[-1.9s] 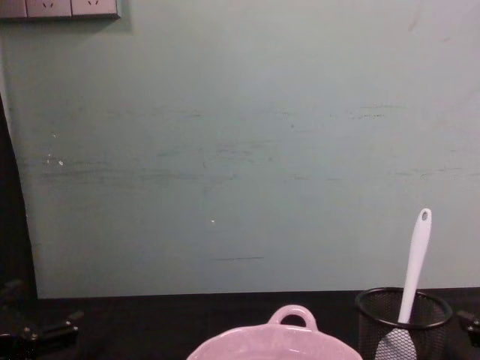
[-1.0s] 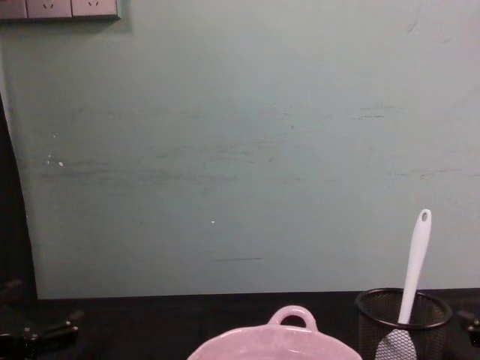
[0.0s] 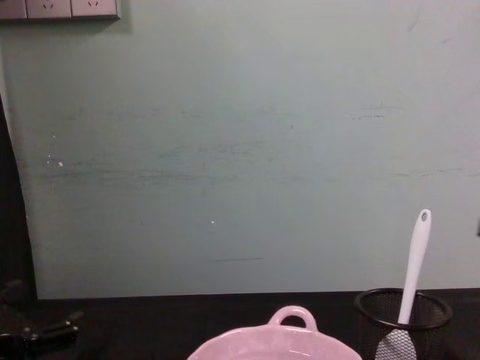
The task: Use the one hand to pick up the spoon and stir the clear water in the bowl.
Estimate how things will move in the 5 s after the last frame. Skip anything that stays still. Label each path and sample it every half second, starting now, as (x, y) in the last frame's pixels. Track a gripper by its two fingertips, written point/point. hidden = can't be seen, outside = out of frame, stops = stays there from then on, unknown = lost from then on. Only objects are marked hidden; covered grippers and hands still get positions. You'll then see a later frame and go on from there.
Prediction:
white silicone spatula spoon: (407, 299) (407, 299) (407, 299) (407, 299) (407, 299) (406, 297) (413, 282) (425, 175) (346, 206) (296, 257) (263, 313)
robot's right gripper: outside (422, 236)/(461, 261) (402, 230)/(437, 252) (394, 231)/(429, 251) (398, 234)/(422, 248) (410, 239)/(417, 244) (415, 223)/(420, 225) (419, 118)/(424, 117) (330, 86)/(335, 86) (295, 198)/(300, 195) (260, 252)/(265, 248)

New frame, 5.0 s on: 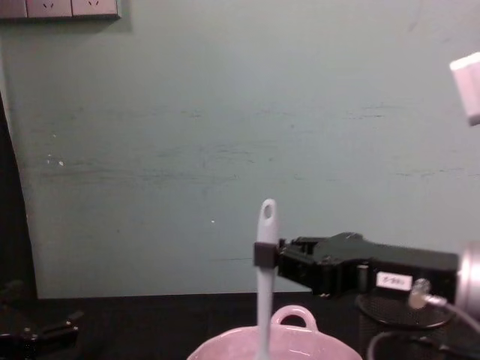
white silicone spatula spoon: (263, 313) (250, 291) (301, 287) (299, 281) (298, 275) (284, 276) (252, 291) (244, 300) (273, 302) (288, 297) (284, 280)
robot's right gripper: (260, 252)/(265, 248) (241, 234)/(247, 230) (289, 232)/(295, 228) (247, 253)/(253, 249) (243, 232)/(250, 229) (296, 225)/(302, 222) (244, 246)/(251, 243) (234, 230)/(241, 227) (297, 221)/(303, 218) (245, 249)/(251, 245) (240, 221)/(247, 218)

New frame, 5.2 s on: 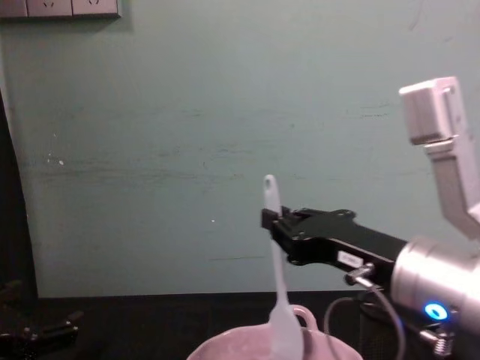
white silicone spatula spoon: (282, 273) (298, 295) (279, 292) (270, 292) (280, 302) (235, 306) (285, 277) (285, 300) (241, 303) (257, 282) (266, 283)
robot's right gripper: (267, 216)/(273, 213) (285, 233)/(292, 229) (215, 250)/(222, 246) (262, 230)/(269, 226) (266, 251)/(272, 247) (208, 242)/(215, 239) (260, 218)/(267, 214) (278, 236)/(285, 232) (214, 237)/(221, 234) (229, 220)/(236, 217) (286, 222)/(293, 218)

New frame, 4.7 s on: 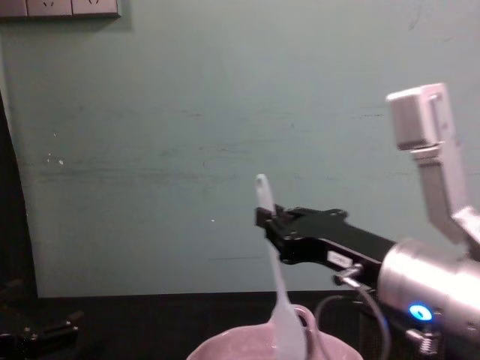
white silicone spatula spoon: (281, 272) (256, 290) (238, 299) (298, 274) (265, 310) (256, 293) (280, 293) (254, 301) (247, 286) (254, 285) (241, 302)
robot's right gripper: (260, 214)/(267, 212) (275, 238)/(282, 234) (224, 238)/(231, 235) (282, 215)/(289, 213) (253, 242)/(260, 239) (211, 239)/(218, 237) (278, 224)/(285, 221) (245, 245)/(252, 242) (218, 225)/(225, 222) (274, 221)/(280, 217) (250, 242)/(257, 239)

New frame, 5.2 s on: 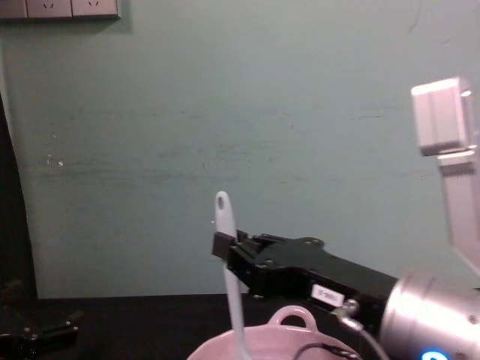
white silicone spatula spoon: (236, 309) (251, 283) (288, 284) (276, 282) (250, 277) (247, 280) (259, 288) (259, 272) (305, 209) (383, 174) (396, 216)
robot's right gripper: (221, 241)/(228, 238) (224, 223)/(231, 220) (273, 224)/(280, 221) (253, 235)/(261, 232) (207, 235)/(215, 232) (252, 209)/(259, 206) (269, 231)/(276, 228) (246, 211)/(253, 210) (310, 125)/(316, 127) (400, 109)/(405, 113) (418, 155)/(423, 159)

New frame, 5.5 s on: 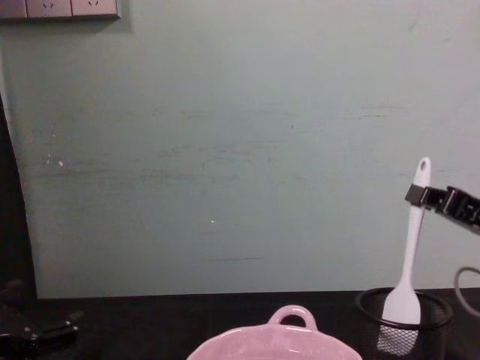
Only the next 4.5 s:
white silicone spatula spoon: (409, 258) (404, 282) (402, 293) (401, 297) stops
robot's right gripper: (413, 194)/(418, 196) (405, 220)/(410, 223) (400, 235)/(406, 237) (399, 239)/(404, 242) (387, 235)/(410, 244) (380, 231)/(419, 247) (381, 240)/(424, 248) (393, 243)/(442, 232) (449, 232)/outside outside

